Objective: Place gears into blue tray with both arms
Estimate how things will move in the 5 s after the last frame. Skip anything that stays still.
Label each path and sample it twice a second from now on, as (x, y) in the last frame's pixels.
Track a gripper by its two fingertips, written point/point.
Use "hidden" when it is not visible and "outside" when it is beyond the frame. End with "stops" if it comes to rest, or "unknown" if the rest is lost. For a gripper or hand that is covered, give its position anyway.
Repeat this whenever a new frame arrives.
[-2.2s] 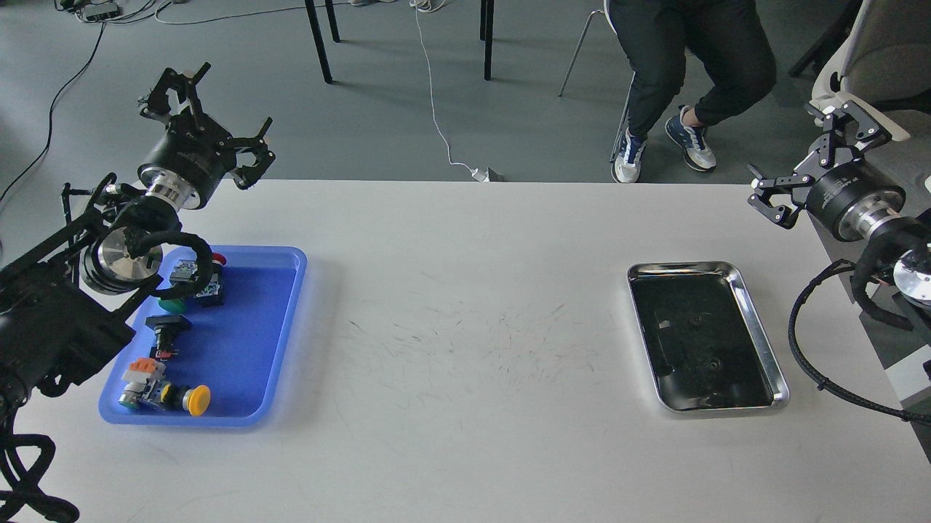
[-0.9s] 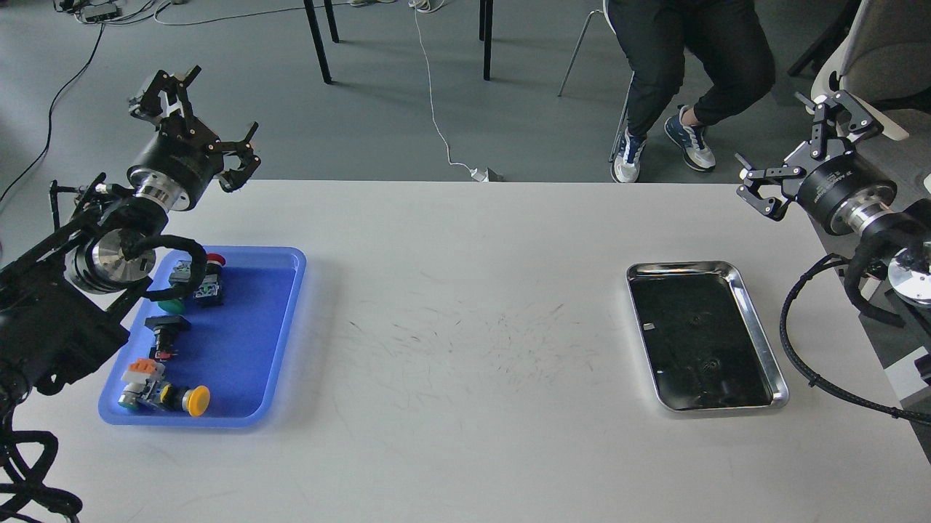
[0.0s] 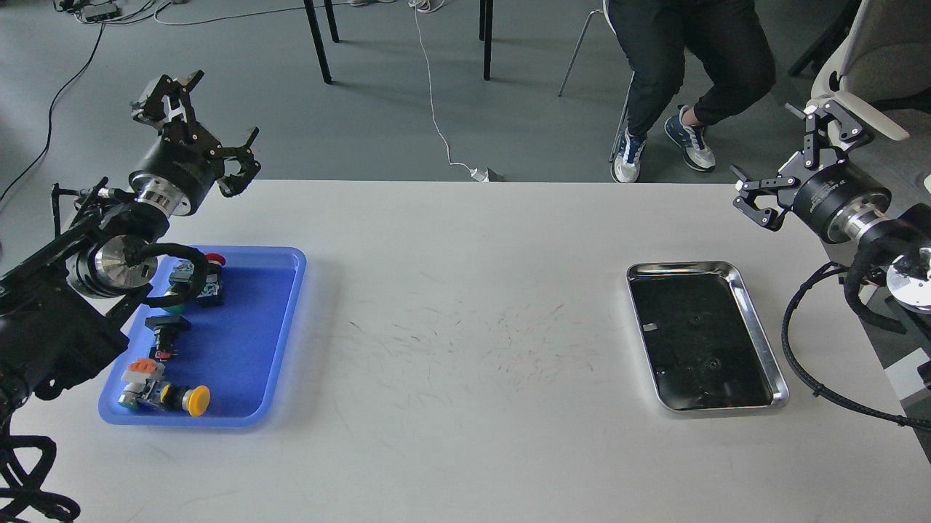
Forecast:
small black gear: (700, 317) (700, 317) (700, 317) (700, 317) (700, 317) (700, 317) (700, 317) hidden (682, 317) (681, 300) (623, 263)
robot's left gripper: (196, 79)/(249, 128) (200, 78)/(251, 129) (198, 70)/(251, 121) (188, 67)/(242, 119) (183, 65)/(238, 117) stops
robot's right gripper: (791, 103)/(738, 159) (781, 108)/(739, 170) (784, 106)/(759, 173) (712, 146)/(741, 195) (687, 237)/(742, 248) (678, 280)/(732, 287) (675, 308)/(727, 313) (665, 312)/(711, 315) (674, 321)/(691, 321) (688, 316)/(689, 316) (657, 256)/(658, 256)

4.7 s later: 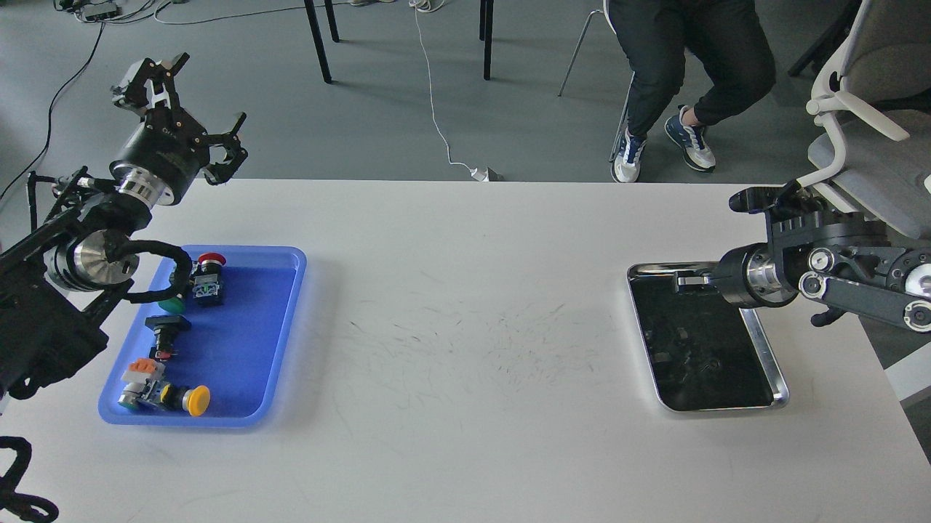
small black gear: (679, 283) (569, 244) (427, 282) (425, 288) (415, 310) (402, 340) (373, 341) (357, 340) (339, 340) (332, 340) (332, 340)
robot's left gripper: (181, 62)/(236, 114) (181, 62)/(236, 114) (180, 60)/(235, 113) (178, 59)/(234, 112) (178, 60)/(234, 112) (178, 59)/(234, 111) (176, 58)/(233, 111) (173, 61)/(228, 114) (233, 60)/(267, 123) (302, 197)/(277, 227) (342, 301)/(303, 269)
robot's right gripper: (684, 292)/(685, 292) (587, 245)/(588, 245) (434, 281)/(435, 281) (430, 290)/(431, 291) (424, 310)/(425, 310) (413, 331)/(435, 334) (405, 329)/(449, 335) (367, 247)/(415, 264) (576, 122)/(600, 167) (799, 128)/(771, 187) (844, 126)/(806, 185)

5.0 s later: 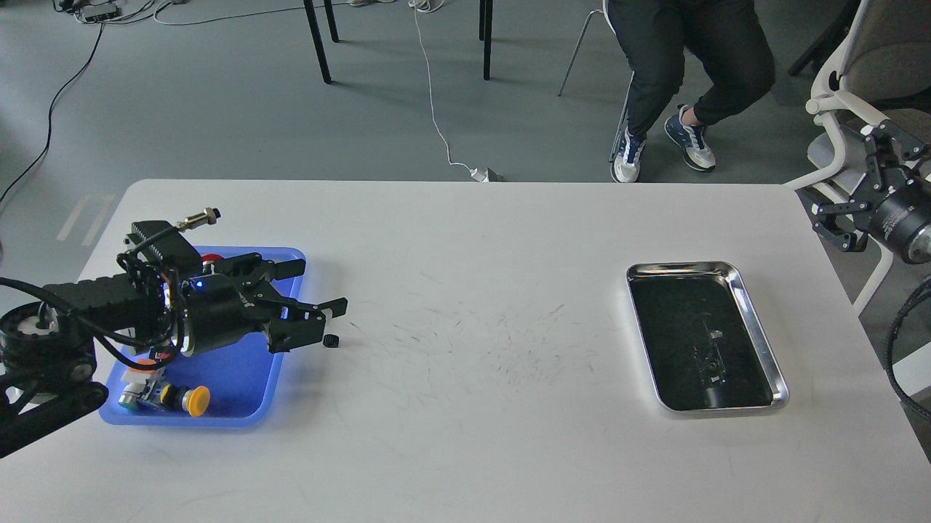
small black gear: (332, 340) (332, 340) (332, 340) (332, 340) (324, 334) (282, 309) (251, 301) (248, 310) (260, 321) stops
robot's left gripper: (343, 303)/(304, 270) (358, 330)/(326, 284) (349, 355)/(321, 321) (344, 351)/(329, 333) (335, 346)/(332, 342) (281, 308)/(277, 304) (252, 300)/(247, 298) (248, 307)/(240, 307) (256, 310)/(225, 310) (243, 260)/(200, 264) (218, 71)/(217, 124)
robot's right gripper: (845, 127)/(807, 185) (836, 178)/(797, 230) (845, 153)/(798, 205) (846, 151)/(798, 203) (844, 150)/(796, 202) (836, 150)/(789, 202) (825, 150)/(779, 202) (824, 149)/(778, 201) (824, 149)/(778, 201) (825, 147)/(778, 201) (833, 121)/(782, 178)

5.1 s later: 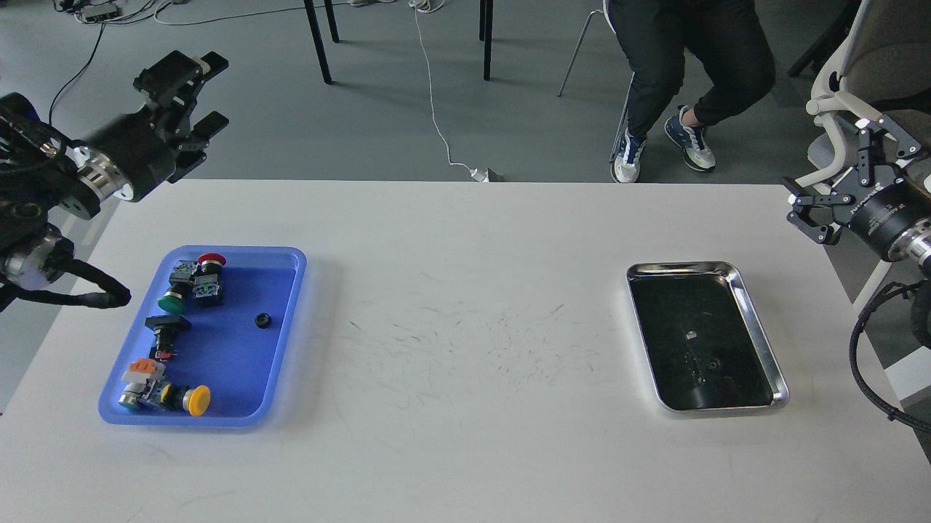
small black gear: (713, 363) (713, 363) (713, 363) (713, 363) (713, 363) hidden hidden (708, 366) (709, 358) (673, 315) (560, 282)
robot's left gripper: (211, 49)/(221, 109) (187, 38)/(227, 101) (194, 99)/(229, 157) (185, 94)/(222, 151) stops
robot's right gripper: (841, 114)/(788, 171) (843, 59)/(792, 131) (736, 109)/(760, 156) (716, 310)/(771, 306) (726, 361)/(781, 352) (689, 368)/(739, 359) (689, 369)/(734, 361) (695, 369)/(725, 363) (708, 364)/(715, 362) (694, 323)/(694, 323) (553, 275)/(554, 275)

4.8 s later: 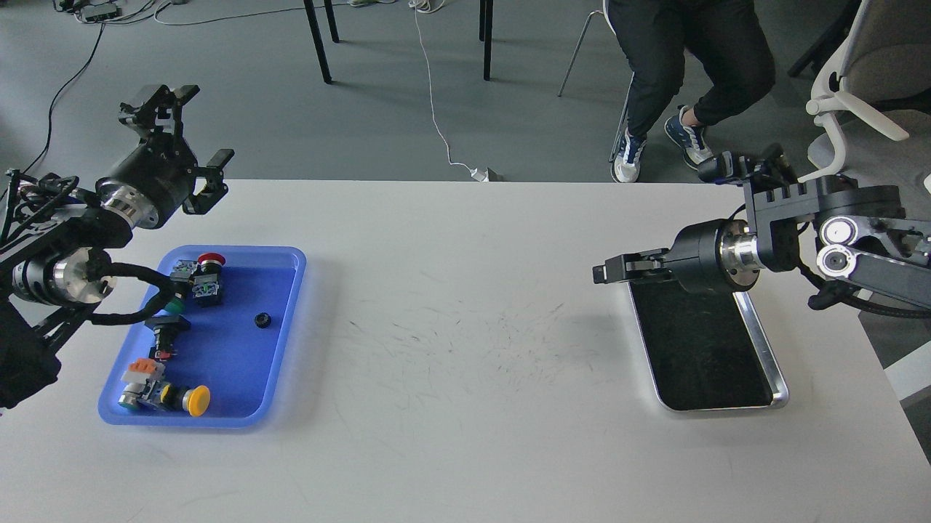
small black gear: (599, 275) (473, 297) (435, 303) (421, 321) (408, 338) (412, 343) stops
robot's left gripper: (188, 92)/(224, 150) (184, 87)/(220, 146) (187, 84)/(224, 142) (188, 79)/(225, 138) (186, 75)/(224, 134) (186, 74)/(224, 134) (187, 77)/(223, 137) (235, 83)/(243, 143) (377, 254)/(338, 251) (414, 341)/(381, 296) (436, 361)/(406, 319)
robot's right gripper: (613, 276)/(614, 275) (450, 298)/(451, 297) (452, 297)/(453, 297) (416, 325)/(418, 325) (404, 352)/(423, 353) (399, 348)/(435, 349) (361, 222)/(407, 245) (733, 39)/(726, 103) (918, 82)/(850, 138) (817, 118)/(759, 166) (806, 131)/(750, 178)

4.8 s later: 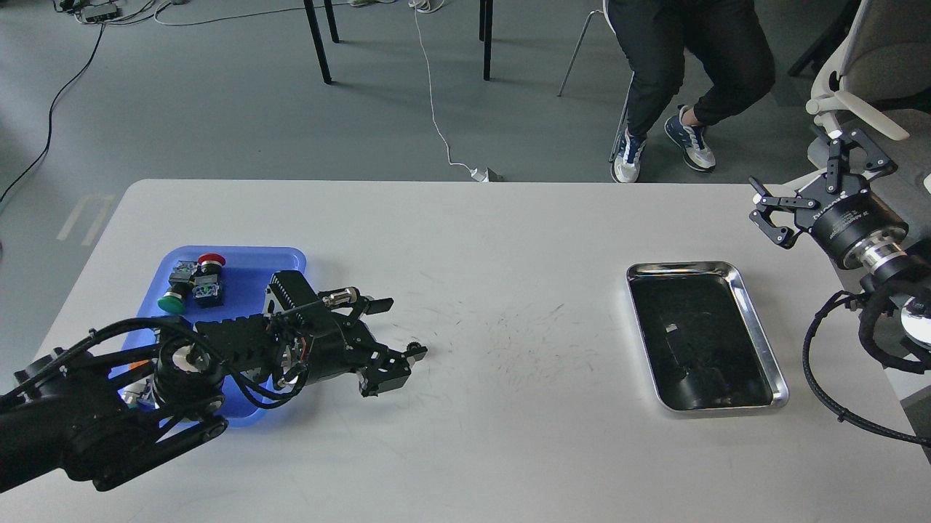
small black gear: (415, 350) (415, 350) (415, 350) (403, 336) (329, 289) (245, 310) (231, 332) (232, 342) stops
robot's left gripper: (425, 354)/(394, 312) (435, 367)/(408, 332) (425, 361)/(410, 342) (413, 347)/(411, 345) (322, 273)/(319, 271) (239, 311)/(236, 308) (233, 329)/(230, 326) (241, 343)/(218, 328) (251, 322)/(209, 297) (220, 110)/(197, 143) (190, 72)/(223, 127)
robot's right gripper: (811, 128)/(754, 175) (789, 137)/(737, 185) (768, 151)/(719, 199) (759, 156)/(711, 204) (756, 154)/(708, 202) (755, 154)/(707, 202) (759, 156)/(712, 205) (757, 157)/(711, 206) (757, 156)/(709, 206) (779, 125)/(725, 176) (791, 86)/(727, 139)

